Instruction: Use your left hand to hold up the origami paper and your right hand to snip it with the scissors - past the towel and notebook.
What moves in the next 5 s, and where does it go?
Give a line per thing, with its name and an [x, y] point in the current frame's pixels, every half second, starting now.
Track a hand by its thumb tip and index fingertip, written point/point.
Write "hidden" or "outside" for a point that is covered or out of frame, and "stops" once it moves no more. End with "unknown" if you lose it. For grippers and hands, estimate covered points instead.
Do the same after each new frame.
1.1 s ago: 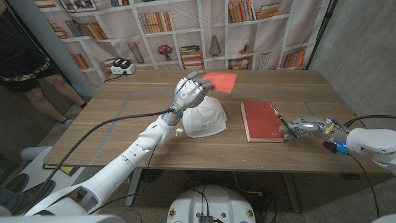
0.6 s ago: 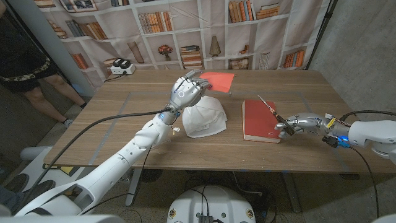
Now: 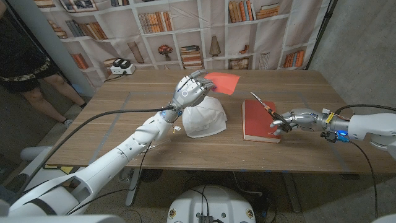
red origami paper: [222, 82] [224, 85] [225, 85] [225, 84] [225, 83] [222, 81] [218, 77] [216, 75] [217, 75] [220, 76] [224, 77]
black and orange scissors: [273, 115] [272, 112] [269, 111] [266, 112] [265, 113] [266, 113] [268, 113] [272, 109] [275, 102] [273, 99] [270, 97]
left robot hand: [212, 87]/[216, 87] [214, 89]/[217, 89] [215, 89]/[218, 89] [215, 88]/[218, 88] [215, 87]/[218, 87] [212, 85]/[216, 85] [209, 82]/[212, 81] [207, 81]/[210, 80] [207, 81]/[211, 80] [210, 81]/[214, 80] [213, 81]/[217, 80]
right robot hand: [279, 119]/[270, 126] [277, 117]/[269, 124] [276, 115]/[267, 123] [275, 115]/[265, 123] [274, 116]/[264, 123] [275, 115]/[265, 123] [277, 113]/[266, 123] [279, 108]/[267, 120] [282, 102]/[269, 115] [281, 99]/[267, 112] [278, 97]/[264, 110]

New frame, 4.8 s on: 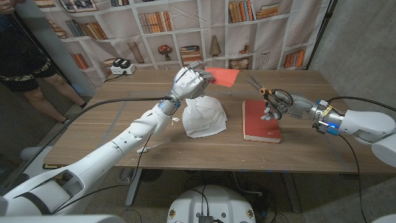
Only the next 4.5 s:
red origami paper: [222, 76] [226, 78] [230, 78] [230, 77] [231, 76] [231, 76] [229, 79] [226, 79] [222, 79] [218, 78]
black and orange scissors: [272, 97] [267, 95] [260, 94] [260, 95] [259, 97] [258, 98] [258, 96] [260, 95] [262, 94] [264, 93]
left robot hand: [212, 81]/[215, 80] [215, 81]/[219, 81] [218, 82]/[222, 82] [218, 82]/[222, 82] [219, 82]/[223, 83] [220, 82]/[223, 83] [220, 82]/[223, 83] [216, 82]/[220, 82] [212, 81]/[216, 81] [208, 80]/[211, 80]
right robot hand: [279, 97]/[265, 111] [275, 95]/[262, 110] [270, 94]/[257, 108] [268, 96]/[257, 109] [266, 98]/[257, 109] [265, 99]/[258, 110] [266, 99]/[258, 109] [268, 98]/[259, 108] [269, 97]/[260, 107] [271, 96]/[262, 106]

